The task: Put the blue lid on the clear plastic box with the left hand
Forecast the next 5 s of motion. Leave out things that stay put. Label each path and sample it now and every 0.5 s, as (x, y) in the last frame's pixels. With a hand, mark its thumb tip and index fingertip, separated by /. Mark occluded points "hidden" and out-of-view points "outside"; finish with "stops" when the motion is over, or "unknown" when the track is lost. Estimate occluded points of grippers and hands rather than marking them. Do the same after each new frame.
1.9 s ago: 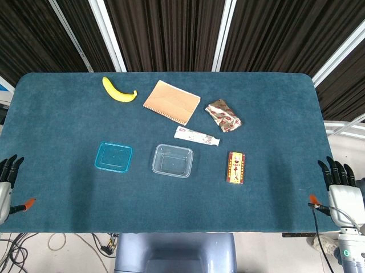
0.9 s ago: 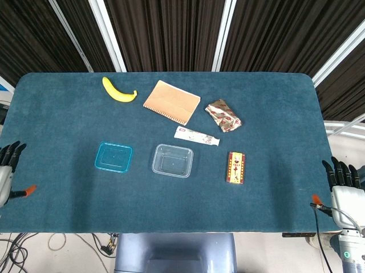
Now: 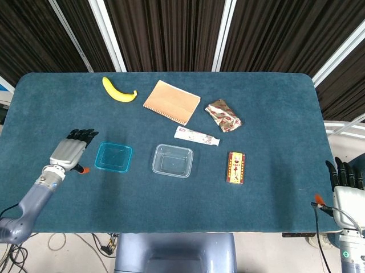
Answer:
blue plastic lid: (113, 157) (113, 157) (113, 157) (113, 157) (113, 157) (113, 157) (113, 157) (113, 157) (114, 157) (112, 154) (123, 151)
left robot hand: (89, 170)/(98, 133) (100, 172)/(112, 138) (107, 173)/(120, 140) (109, 173)/(123, 141) (110, 174)/(124, 142) (111, 173)/(124, 141) (111, 173)/(124, 141) (111, 173)/(125, 142) (110, 173)/(125, 143) (110, 170)/(123, 139) (119, 168)/(134, 134)
right robot hand: (317, 195)/(326, 162) (318, 195)/(329, 161) (319, 194)/(330, 161) (320, 194)/(332, 161) (321, 194)/(333, 160) stops

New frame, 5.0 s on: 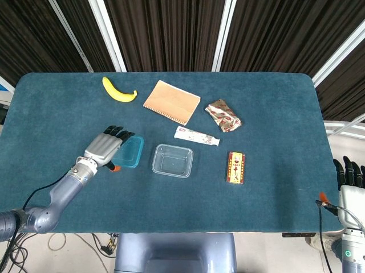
blue plastic lid: (123, 151) (144, 146) (163, 150) (172, 155) (175, 159) stops
left robot hand: (119, 168)/(134, 134) (140, 165)/(154, 128) (159, 168)/(172, 133) (168, 172)/(182, 138) (169, 176)/(185, 143) (170, 177)/(186, 145) (170, 179)/(186, 146) stops
right robot hand: (322, 193)/(334, 159) (322, 192)/(335, 159) (324, 192)/(338, 159) (325, 192)/(339, 159) stops

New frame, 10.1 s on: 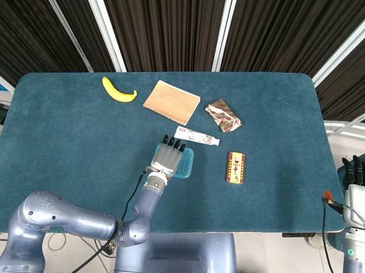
left robot hand: (169, 178)/(184, 144) (174, 164)/(184, 144) (177, 156)/(184, 144) (176, 153)/(181, 146) (174, 154)/(179, 149) (173, 155)/(179, 151) (173, 155)/(179, 151) (174, 156)/(180, 151) (175, 156)/(180, 152) (180, 152)/(185, 147) (187, 146)/(192, 142)

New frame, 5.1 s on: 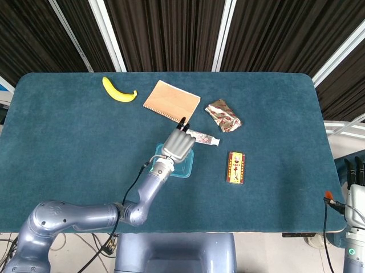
left robot hand: (189, 145)/(194, 142) (191, 149)/(196, 146) (193, 152)/(198, 149) (193, 153)/(198, 150) (191, 153)/(196, 150) (191, 155)/(196, 151) (188, 160)/(194, 156) (188, 165)/(194, 161) (187, 167)/(193, 163) (188, 169)/(194, 166) (189, 171)/(194, 168)

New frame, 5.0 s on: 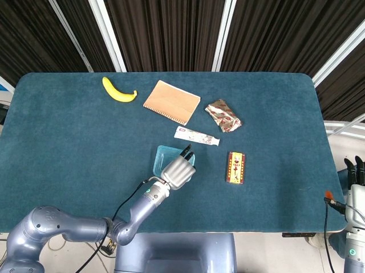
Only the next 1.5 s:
left robot hand: (189, 171)/(194, 168) (186, 166)/(192, 160) (152, 158)/(156, 143) (93, 160)/(94, 136)

